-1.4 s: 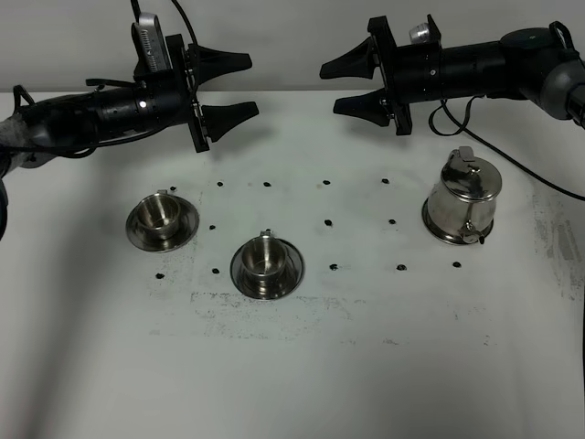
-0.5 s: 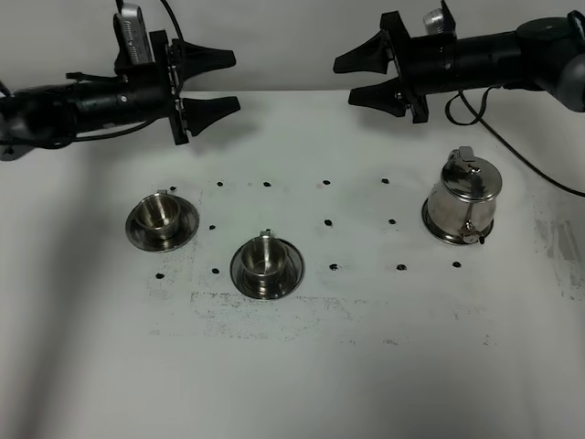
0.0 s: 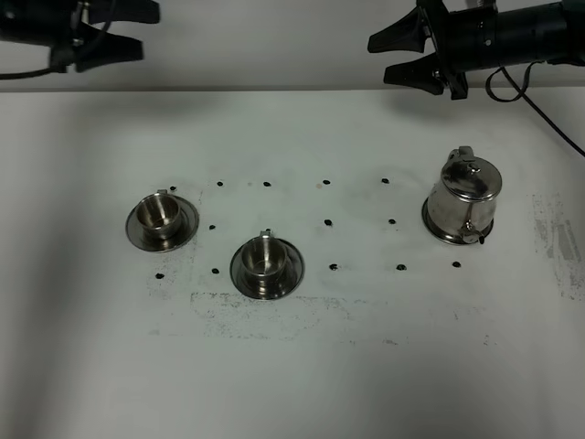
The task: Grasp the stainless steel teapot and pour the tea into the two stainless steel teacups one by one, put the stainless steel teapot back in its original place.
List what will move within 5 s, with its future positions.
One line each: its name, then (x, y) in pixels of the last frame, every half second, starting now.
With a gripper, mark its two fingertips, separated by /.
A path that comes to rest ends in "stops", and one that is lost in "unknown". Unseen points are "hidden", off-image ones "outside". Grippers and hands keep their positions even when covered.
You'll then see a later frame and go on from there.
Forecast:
right gripper: (368, 44)/(384, 76) (370, 29)/(386, 59) (371, 15)/(388, 43) (372, 3)/(389, 29) stops

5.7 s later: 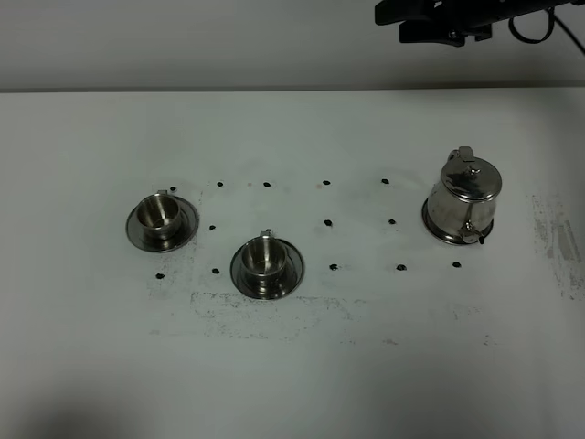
right gripper: (376, 14)/(399, 33) (362, 8)/(383, 22) (347, 2)/(367, 12) (344, 44)/(364, 74) (390, 79)/(408, 105) (414, 102)/(428, 124) (423, 117)/(434, 135) (432, 133)/(440, 146) (442, 141)/(448, 152) (454, 143)/(458, 153) (472, 149)/(476, 159)

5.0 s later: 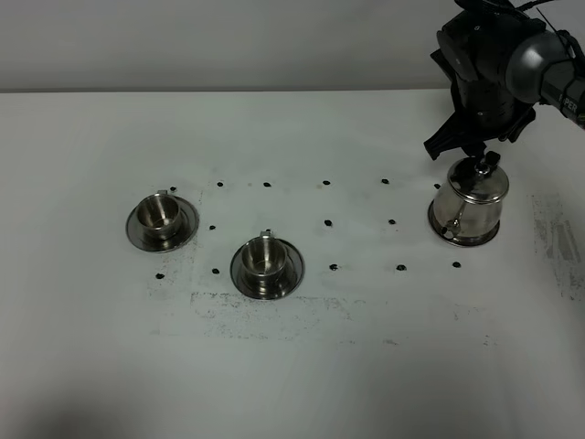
right gripper: (473, 149)/(477, 159) (487, 153)/(490, 161) (502, 143)/(503, 150) (503, 142)/(504, 149) (497, 151)/(497, 159) (509, 169)/(509, 176) (518, 171)/(517, 178) (510, 135)/(510, 142) (490, 144)/(489, 151) (496, 157)/(495, 164) (509, 168)/(507, 176)

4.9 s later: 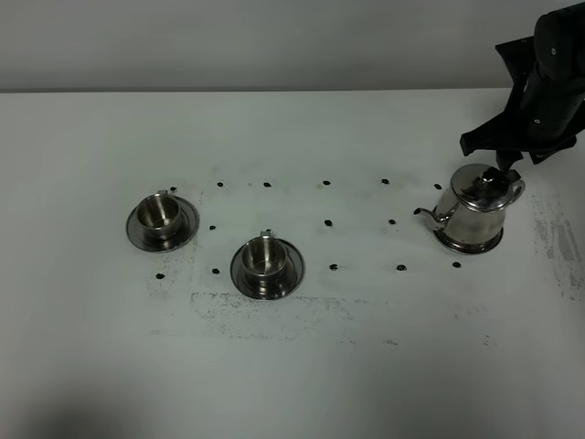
right gripper: (506, 166)/(505, 173) (521, 182)/(519, 190) (525, 191)/(522, 198) (529, 199)/(525, 207) (571, 206)/(569, 214) (571, 215)/(568, 222) (554, 224)/(550, 231) (543, 233)/(538, 241) (538, 239)/(531, 248) (541, 236)/(531, 248) (545, 233)/(531, 248)

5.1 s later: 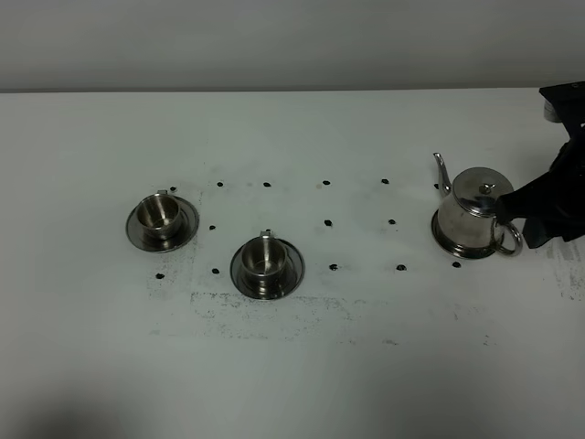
right gripper: (546, 232)/(531, 248) (546, 231)/(531, 250) (532, 238)/(516, 260) (527, 237)/(510, 259) (526, 231)/(508, 252) (522, 226)/(504, 246) (518, 221)/(500, 241) (514, 225)/(497, 245) (512, 231)/(494, 251) stops

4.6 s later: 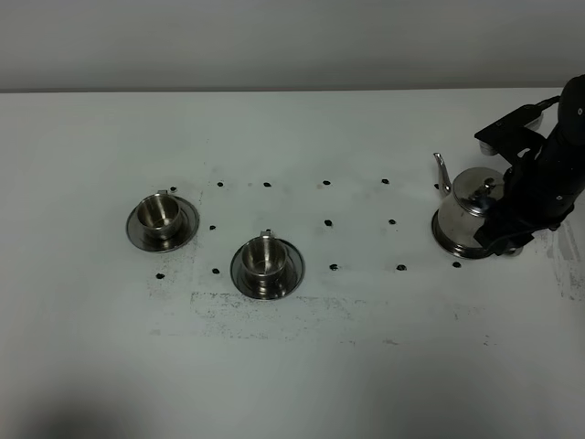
stainless steel teapot: (474, 209) (474, 209) (474, 208) (474, 208) (473, 208) (479, 200) (471, 187) (418, 161) (365, 134) (327, 123) (307, 132)
right gripper: (515, 234)/(497, 254) (516, 229)/(499, 249) (515, 227)/(500, 245) (510, 232)/(499, 245) (505, 237)/(499, 245) (506, 232)/(501, 239) (496, 219)/(491, 227) (450, 184)/(445, 191) (403, 149)/(399, 156) (369, 130)/(365, 138) (349, 134)/(346, 141)

